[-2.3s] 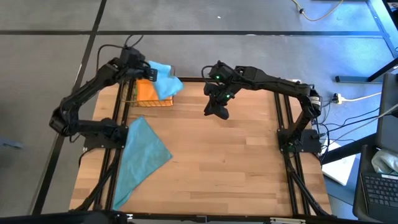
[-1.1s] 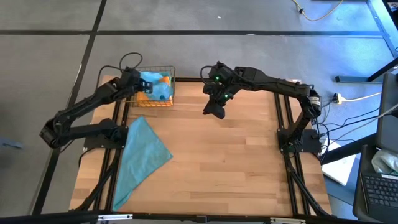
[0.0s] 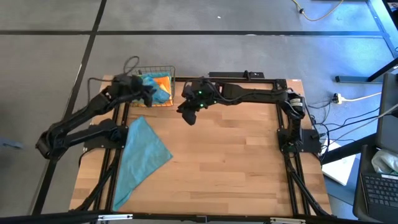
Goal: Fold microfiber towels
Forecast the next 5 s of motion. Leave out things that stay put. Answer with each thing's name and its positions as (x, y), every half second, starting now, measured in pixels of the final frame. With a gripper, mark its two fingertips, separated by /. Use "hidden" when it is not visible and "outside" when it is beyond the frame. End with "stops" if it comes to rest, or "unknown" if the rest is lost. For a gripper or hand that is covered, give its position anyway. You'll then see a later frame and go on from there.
robot's left gripper: (153, 86)/(156, 89) (153, 84)/(156, 87) (144, 74)/(148, 76) (152, 82)/(156, 84) (159, 96)/(162, 99) (159, 82)/(162, 84) (151, 78)/(154, 81) (146, 101)/(149, 102) (147, 114)/(150, 117) (146, 115)/(147, 118) (141, 111)/(143, 114)
robot's right gripper: (177, 111)/(178, 108) (179, 127)/(180, 124) (181, 137)/(182, 134) (181, 138)/(183, 135) (181, 139)/(183, 136) (182, 144)/(183, 141) (192, 123)/(193, 120) (192, 121)/(193, 119) (181, 116)/(182, 114) (171, 125)/(173, 121) (160, 148)/(162, 142)

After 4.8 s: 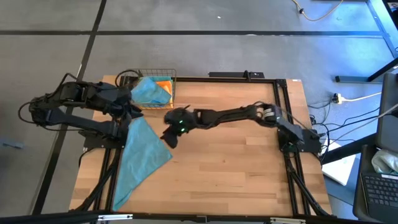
teal microfiber towel: (139, 159) (139, 159) (140, 159) (147, 159) (164, 157) (181, 156) (185, 156) stops
robot's left gripper: (142, 112)/(144, 115) (137, 111)/(138, 114) (137, 113)/(140, 114) (137, 118)/(139, 118) (137, 118)/(139, 118) (137, 118)/(139, 119) (140, 110)/(142, 111) stops
robot's right gripper: (161, 138)/(164, 133) (162, 156)/(162, 149) (165, 163)/(165, 156) (181, 166)/(180, 160) (213, 156)/(213, 152) (226, 144)/(226, 143) (218, 151)/(220, 148) (215, 150)/(219, 147) (213, 143)/(217, 142) (210, 145)/(214, 144) (211, 144)/(213, 143)

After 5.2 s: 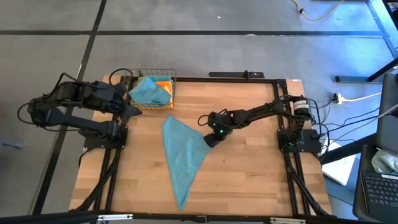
teal microfiber towel: (185, 156) (185, 157) (195, 159) (202, 153) (206, 152) (205, 146) (207, 145) (208, 145) (207, 146) (213, 149) (208, 139)
robot's left gripper: (141, 111)/(143, 113) (148, 108)/(150, 111) (172, 107)/(172, 112) (202, 105)/(199, 111) (206, 108)/(203, 112) (212, 105)/(208, 110) (212, 110)/(206, 114) (215, 119)/(211, 123) (207, 131)/(202, 133) (201, 128)/(198, 129) (214, 119)/(211, 121)
robot's right gripper: (212, 143)/(212, 143) (206, 142)/(207, 142) (200, 132)/(200, 132) (209, 132)/(209, 132) (212, 134)/(212, 134) (211, 126)/(211, 125) (213, 124)/(213, 124) (212, 124)/(212, 123) (217, 124)/(217, 124) (224, 126)/(224, 126) (212, 109)/(212, 109)

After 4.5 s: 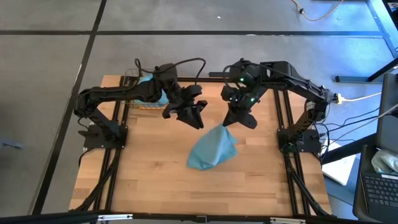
teal microfiber towel: (213, 149) (208, 139) (211, 143) (211, 144) (211, 144) (211, 144) (211, 144) (208, 143) (216, 141) (217, 132) (210, 116)
robot's left gripper: (201, 128)/(198, 129) (214, 119)/(211, 121) (214, 116)/(212, 118) (216, 104)/(215, 106) (217, 116)/(215, 118) (216, 114)/(214, 118) (215, 129)/(211, 132) (218, 126)/(216, 128) (213, 116)/(213, 116) (199, 101)/(199, 101) (192, 86)/(192, 86)
robot's right gripper: (224, 126)/(224, 126) (212, 109)/(212, 109) (214, 109)/(214, 109) (227, 117)/(227, 117) (225, 125)/(225, 125) (223, 121)/(222, 121) (216, 122)/(216, 121) (216, 124)/(216, 124) (229, 125)/(229, 124) (229, 120)/(229, 120) (239, 76)/(239, 76)

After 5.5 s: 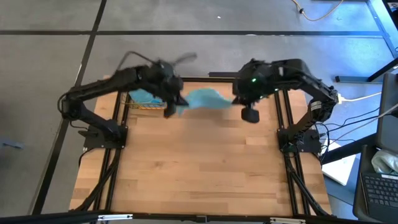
teal microfiber towel: (205, 100) (210, 129) (212, 144) stops
robot's left gripper: (188, 105)/(188, 105) (188, 147)/(188, 147) (189, 145)/(189, 145) (194, 151)/(194, 152) (211, 145)/(212, 150) (220, 142)/(221, 147) (222, 137)/(223, 143) (199, 139)/(201, 144) (195, 140)/(197, 145) (194, 145)/(196, 151) (193, 151)/(195, 157)
robot's right gripper: (233, 103)/(233, 102) (239, 150)/(239, 150) (236, 151)/(236, 151) (233, 143)/(233, 143) (229, 141)/(229, 141) (227, 137)/(226, 137) (226, 135)/(226, 135) (230, 130)/(230, 126) (230, 129)/(230, 127) (233, 124)/(234, 122) (234, 123)/(235, 121)

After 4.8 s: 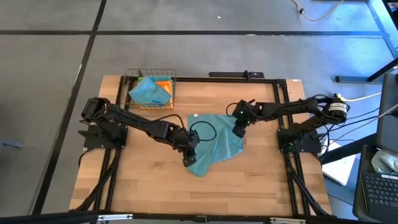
teal microfiber towel: (213, 141) (213, 141) (215, 139) (216, 138) (216, 138) (216, 138) (216, 138) (216, 137) (215, 136) stops
robot's left gripper: (194, 149)/(196, 155) (192, 153)/(194, 159) (190, 155)/(191, 160) (189, 154)/(191, 160) (192, 152)/(194, 158) (196, 153)/(199, 158) (195, 158)/(197, 163) (195, 156)/(198, 162) (207, 135)/(211, 140) (213, 125)/(216, 130) (212, 119)/(216, 125)
robot's right gripper: (235, 124)/(236, 122) (232, 119)/(234, 118) (236, 117)/(237, 116) (232, 114)/(233, 113) (223, 123)/(223, 121) (224, 127)/(223, 119) (226, 132)/(224, 125) (228, 128)/(228, 127) (224, 125)/(224, 125) (218, 125)/(218, 125) (215, 123)/(215, 123)

